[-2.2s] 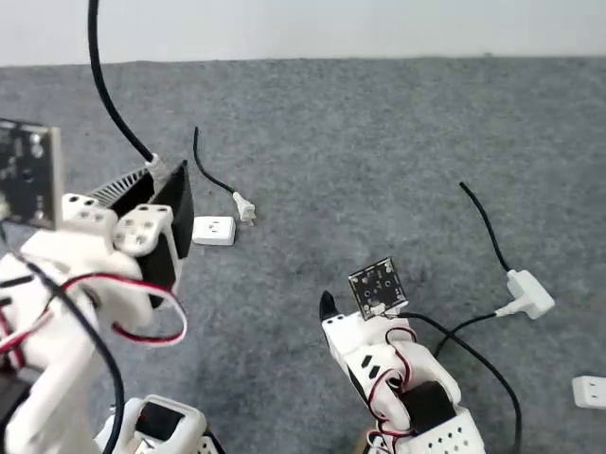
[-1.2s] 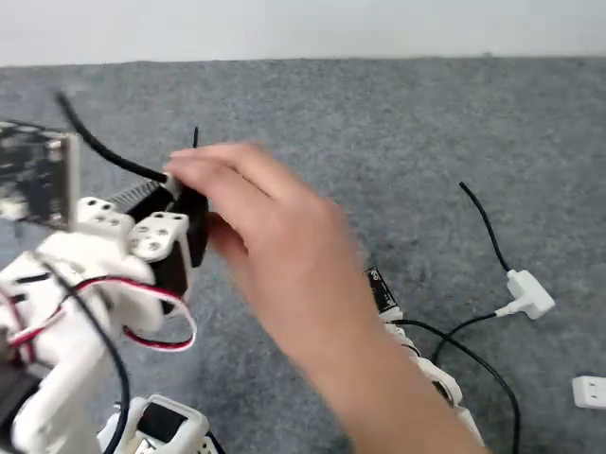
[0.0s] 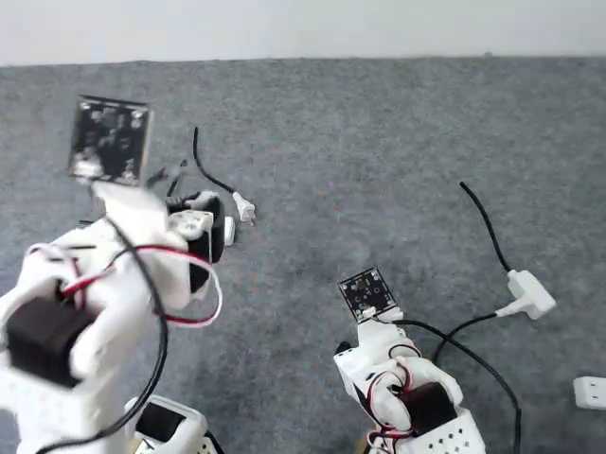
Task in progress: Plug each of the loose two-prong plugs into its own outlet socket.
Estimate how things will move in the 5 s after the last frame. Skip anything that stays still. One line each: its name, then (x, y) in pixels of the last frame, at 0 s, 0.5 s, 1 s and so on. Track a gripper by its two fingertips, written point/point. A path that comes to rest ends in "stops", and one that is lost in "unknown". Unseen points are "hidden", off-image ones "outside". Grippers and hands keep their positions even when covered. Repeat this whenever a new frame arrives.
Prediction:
white two-prong plug with black cord: (200, 201) (195, 208) (189, 214) (200, 214) (216, 208) (204, 213) (206, 220) (212, 219) (212, 221) (200, 221) (207, 223)
left gripper: (192, 196)/(215, 196) (188, 205)/(208, 205) (184, 214)/(201, 214) (193, 215)/(209, 215) (209, 210)/(225, 210) (196, 215)/(212, 215) (198, 222)/(215, 222) (205, 221)/(221, 221) (205, 223)/(221, 223) (192, 223)/(208, 223) (199, 225)/(215, 225)

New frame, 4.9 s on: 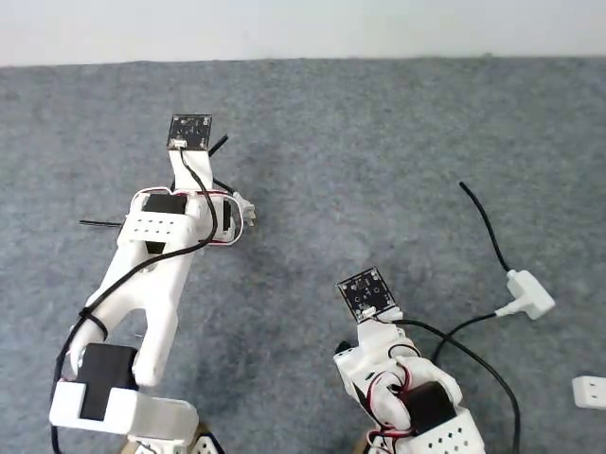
white two-prong plug with black cord: (206, 222) (209, 225) (209, 218) (209, 225) (208, 228) (208, 232) (210, 233) (213, 236) (222, 238) (283, 252) (384, 285)
white outlet socket with black cord: (212, 231) (212, 231) (211, 229) (209, 232) (208, 235) (205, 239) (206, 240) (209, 242) (218, 244) (278, 259) (377, 291)
left gripper: (199, 224)/(215, 224) (201, 227)/(217, 227) (202, 220)/(218, 220) (201, 227)/(217, 227) (201, 230)/(217, 230) (200, 233)/(216, 233) (201, 234)/(223, 235) (199, 237)/(250, 243) (208, 238)/(255, 246) (270, 247)/(300, 264) (376, 269)/(402, 298)
right gripper: (342, 344)/(355, 339) (342, 344)/(355, 339) (342, 344)/(355, 339) (342, 344)/(355, 339) (342, 344)/(355, 339) (342, 344)/(355, 339) (342, 344)/(355, 339) (342, 344)/(355, 339) (405, 309)/(420, 312) (563, 273)/(580, 295) outside

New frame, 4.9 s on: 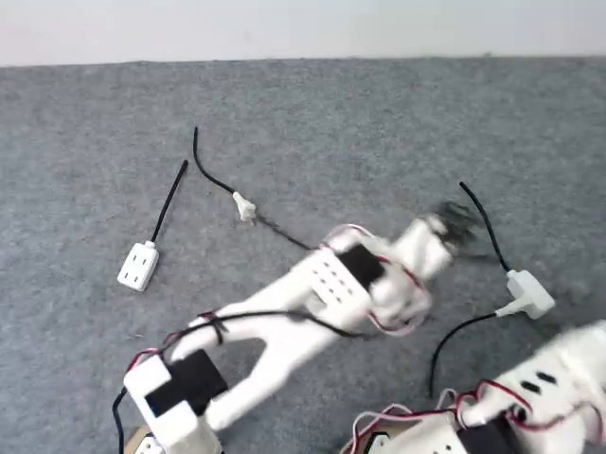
left gripper: (373, 274)/(394, 301) (390, 250)/(435, 288) (223, 166)/(280, 177) (88, 169)/(141, 164) (50, 217)/(112, 208) (53, 230)/(122, 214) (50, 226)/(113, 200) (55, 232)/(116, 203) (59, 236)/(119, 208) (60, 236)/(121, 208) (63, 234)/(125, 207)
right gripper: outside outside (526, 260)/(566, 283) (474, 241)/(522, 252) (343, 278)/(383, 262) (256, 286)/(290, 259) (219, 244)/(257, 221) (214, 222)/(251, 204) (222, 212)/(257, 197) (231, 211)/(264, 198) (232, 213)/(262, 200)

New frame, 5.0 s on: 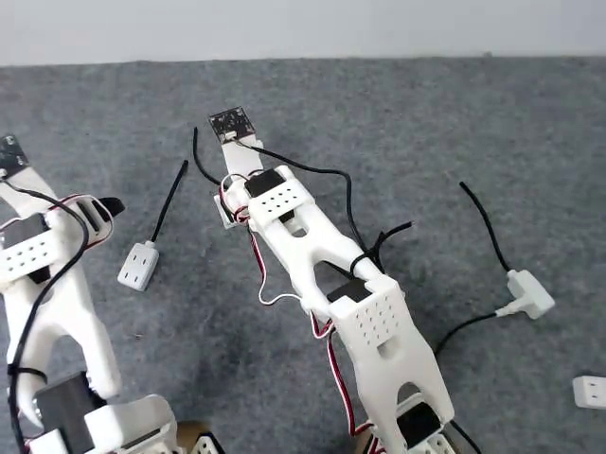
white two-prong plug with black cord: (243, 206) (241, 207) (239, 208) (232, 181) (223, 95) hidden hidden (121, 124) (112, 170) (131, 187) (180, 201)
left gripper: (63, 234)/(125, 207) (63, 234)/(125, 208) (63, 234)/(126, 208) (93, 207)/(160, 194) (147, 158)/(225, 166) (179, 157)/(276, 200) (172, 182)/(281, 238) (156, 210)/(276, 272) (154, 235)/(272, 291) (151, 230)/(272, 286) (161, 202)/(273, 233)
right gripper: (232, 213)/(262, 200) (232, 212)/(255, 202) (232, 212)/(248, 204) (224, 185)/(239, 176) (211, 98)/(229, 85) (208, 16)/(231, 13) (165, 59)/(184, 47) (110, 132)/(125, 105) (98, 178)/(109, 150) (117, 194)/(128, 167) (160, 209)/(175, 176)

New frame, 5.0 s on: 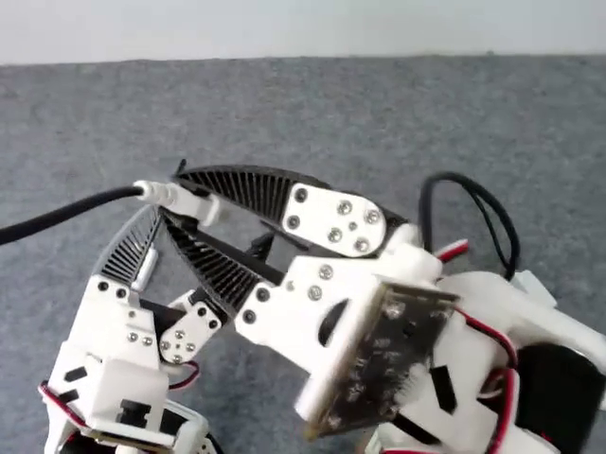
white two-prong plug with black cord: (180, 201) (166, 205) (146, 236) (134, 256) (147, 238) (149, 232) (154, 233) (176, 244) (204, 269) (206, 250) (203, 217)
left gripper: (161, 202)/(273, 233) (165, 233)/(268, 298) (152, 256)/(259, 310) (145, 273)/(252, 320) (160, 267)/(261, 329) (164, 264)/(266, 339) (165, 258)/(266, 329) (173, 250)/(273, 310) (187, 238)/(288, 293) (193, 209)/(271, 266) (153, 195)/(229, 238)
right gripper: (160, 209)/(175, 176) (148, 212)/(159, 183) (127, 244)/(136, 213) (114, 265)/(122, 232) (124, 245)/(134, 215) (126, 239)/(137, 210) (133, 240)/(144, 210) (158, 252)/(170, 221) (194, 281)/(205, 250) (197, 260)/(209, 232) (190, 210)/(206, 196)

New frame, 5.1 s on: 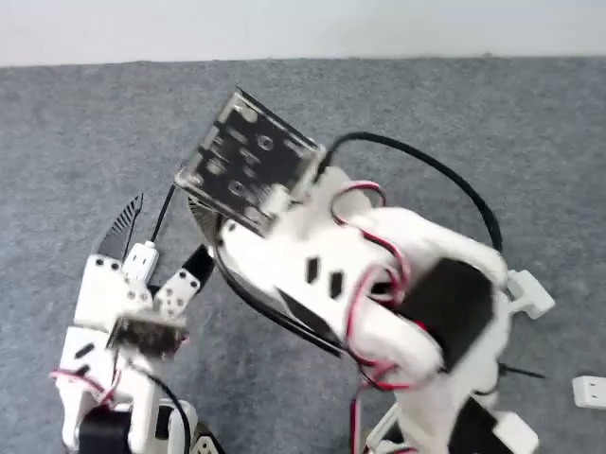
white two-prong plug with black cord: (202, 210) (197, 192) (180, 197) (158, 228) (141, 243) (146, 248) (145, 262) (146, 259) (146, 255) (147, 252) (142, 256)
left gripper: (143, 193)/(220, 233) (77, 217)/(150, 218) (23, 256)/(75, 226) (0, 299)/(18, 255) (0, 307)/(8, 262) outside outside outside outside outside outside
right gripper: (188, 199)/(205, 189) (188, 191)/(203, 183) (173, 201)/(189, 194) (151, 232)/(167, 227) (134, 246)/(150, 242) (140, 253)/(151, 242) (143, 270)/(147, 254) (144, 266)/(147, 251) (144, 263)/(148, 247) (145, 259)/(149, 244) (140, 264)/(144, 249)

